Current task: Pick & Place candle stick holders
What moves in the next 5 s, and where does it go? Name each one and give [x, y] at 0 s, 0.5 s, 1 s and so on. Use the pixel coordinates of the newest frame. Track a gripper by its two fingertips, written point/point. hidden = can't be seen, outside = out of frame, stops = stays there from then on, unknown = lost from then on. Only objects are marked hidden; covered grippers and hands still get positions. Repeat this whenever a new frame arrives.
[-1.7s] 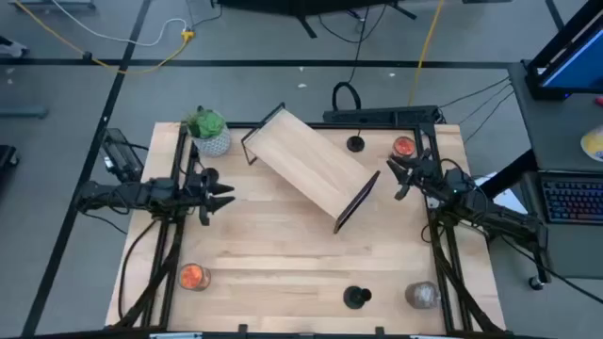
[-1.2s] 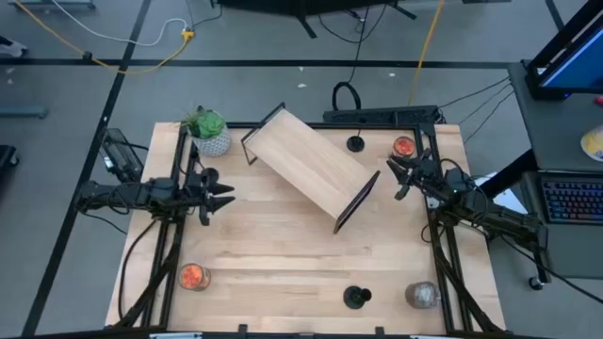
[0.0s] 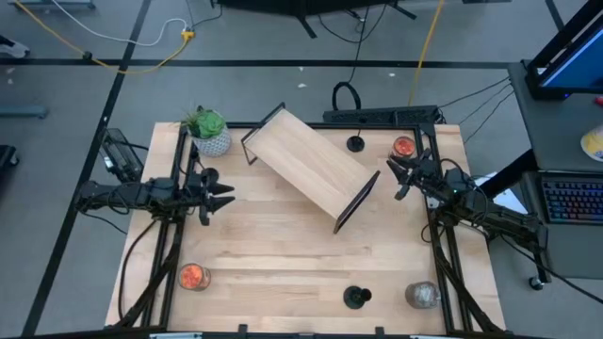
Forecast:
robot's left gripper: [235, 190]/[235, 199] [235, 190]/[235, 199] [235, 190]/[235, 199] [235, 187]/[235, 196] [230, 177]/[228, 181] [218, 159]/[215, 164] [227, 161]/[233, 164] [204, 160]/[215, 163] [203, 153]/[214, 156] [196, 159]/[207, 163] [190, 158]/[201, 162]

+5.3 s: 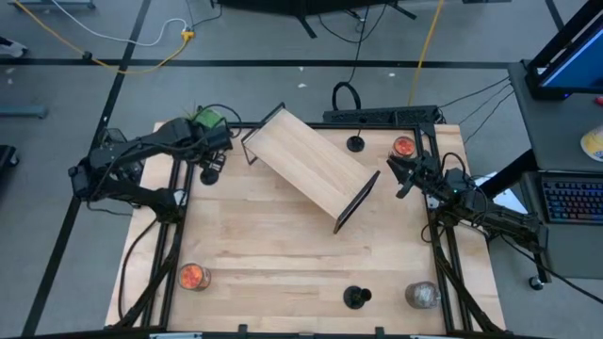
black candlestick holder: [204, 169] [204, 169] [204, 169] [203, 168] [221, 178] [240, 189] [269, 207] [298, 214] [304, 204] stops
robot's left gripper: [188, 156]/[199, 160] [190, 156]/[201, 160] [194, 159]/[204, 163] [200, 158]/[201, 159] [203, 164]/[204, 164] [225, 177]/[226, 177] [255, 194]/[255, 195] [283, 201]/[284, 201] [289, 191]/[290, 191] stops
robot's right gripper: [387, 160]/[389, 156] [387, 160]/[389, 156] [387, 160]/[389, 156] [387, 160]/[389, 156] [389, 158]/[390, 155] [398, 156]/[397, 152] [368, 156]/[367, 151] [337, 180]/[333, 172] [317, 207]/[309, 191] [296, 205]/[291, 189] [295, 204]/[291, 191]

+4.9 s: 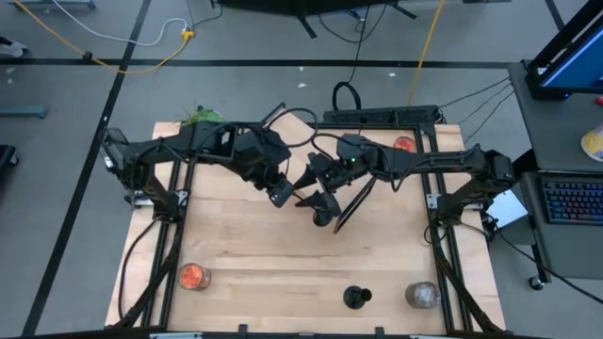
black candlestick holder: [304, 203] [310, 208] [310, 206] [309, 200] [311, 189] [313, 177] [322, 161] [352, 153] [357, 158] [358, 161] [358, 164]
robot's left gripper: [291, 190]/[291, 190] [297, 195]/[297, 196] [297, 196]/[297, 196] [296, 195]/[297, 196] [293, 189]/[300, 199] [277, 161]/[285, 172] [253, 156]/[264, 169] [264, 171]/[274, 183] [271, 173]/[281, 184] stops
robot's right gripper: [295, 204]/[290, 190] [298, 205]/[296, 196] [298, 204]/[297, 199] [297, 200]/[297, 199] [296, 195]/[296, 195] [296, 184]/[295, 184] [312, 153]/[312, 152] [345, 144]/[345, 143] [353, 149]/[353, 149] [353, 152]/[353, 152] [352, 154]/[352, 154]

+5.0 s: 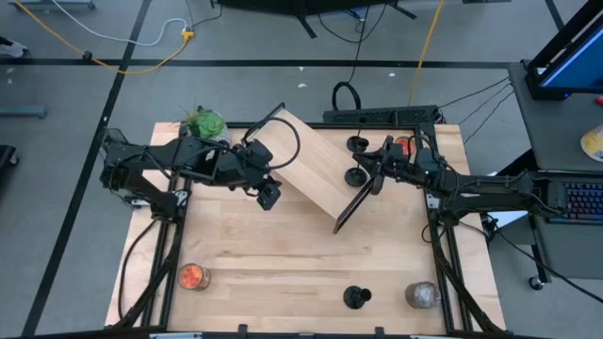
robot's left gripper: [271, 170]/[281, 182] [271, 170]/[281, 182] [271, 170]/[281, 182] [271, 172]/[281, 184] [271, 172]/[281, 184] [275, 171]/[285, 183] [275, 171]/[284, 186] [293, 185]/[299, 200] [272, 183]/[277, 195] stops
robot's right gripper: [352, 154]/[352, 154] [351, 157]/[351, 156] [350, 162]/[352, 155] [356, 166]/[359, 156] [372, 153]/[377, 146] [375, 132]/[382, 129] [371, 109]/[379, 107] [363, 108]/[370, 108] [365, 117]/[371, 118] [364, 118]/[371, 119] [360, 121]/[368, 122]

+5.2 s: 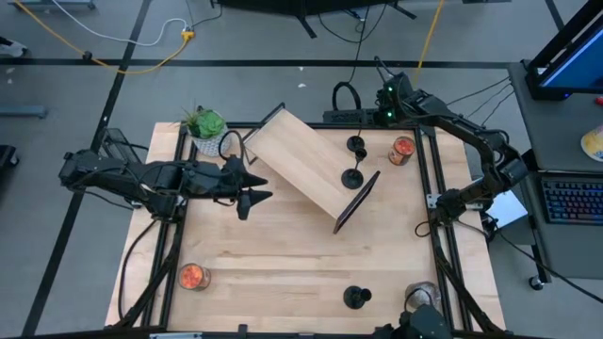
black candlestick holder: [358, 133] [358, 133] [358, 132] [362, 128] [362, 128] [363, 131] [366, 134] [363, 121] [355, 95] [338, 117] [319, 151]
robot's left gripper: [269, 182]/[273, 193] [269, 182]/[273, 193] [268, 182]/[273, 193] [269, 182]/[273, 193] [269, 182]/[273, 193] [269, 182]/[273, 193] [269, 182]/[273, 193] [269, 181]/[273, 193] [270, 169]/[275, 182] [272, 161]/[277, 176] [271, 162]/[275, 180]
robot's right gripper: [361, 122]/[368, 122] [364, 122]/[367, 122] [365, 120]/[366, 120] [368, 119]/[368, 119] [368, 120]/[368, 120] [370, 126]/[370, 126] [376, 127]/[376, 127] [378, 115]/[378, 115] [384, 87]/[384, 87] [359, 113]/[359, 113] [336, 147]/[336, 147]

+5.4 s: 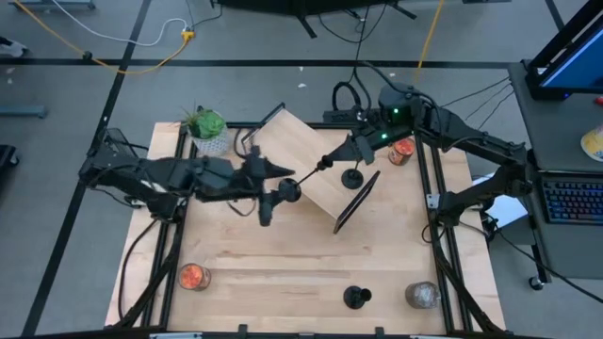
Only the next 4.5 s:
black candlestick holder: [304, 179] [305, 184] [306, 188] [305, 190] [307, 189] [304, 184] [318, 181] [329, 180] [334, 181] [335, 184]
robot's left gripper: [296, 172]/[300, 189] [313, 173]/[317, 189] [317, 175]/[321, 188] [318, 184]/[318, 185] [317, 183]/[317, 183] [315, 176]/[315, 176] [330, 173]/[330, 173] [337, 172]/[338, 172] [340, 172]/[341, 172] [341, 175]/[342, 176]
robot's right gripper: [327, 158]/[327, 158] [328, 164]/[328, 164] [326, 167]/[326, 167] [326, 167]/[326, 167] [326, 166]/[326, 165] [331, 160]/[330, 158] [363, 155]/[362, 151] [384, 165]/[382, 160] [393, 174]/[391, 169] [393, 174]/[391, 169]

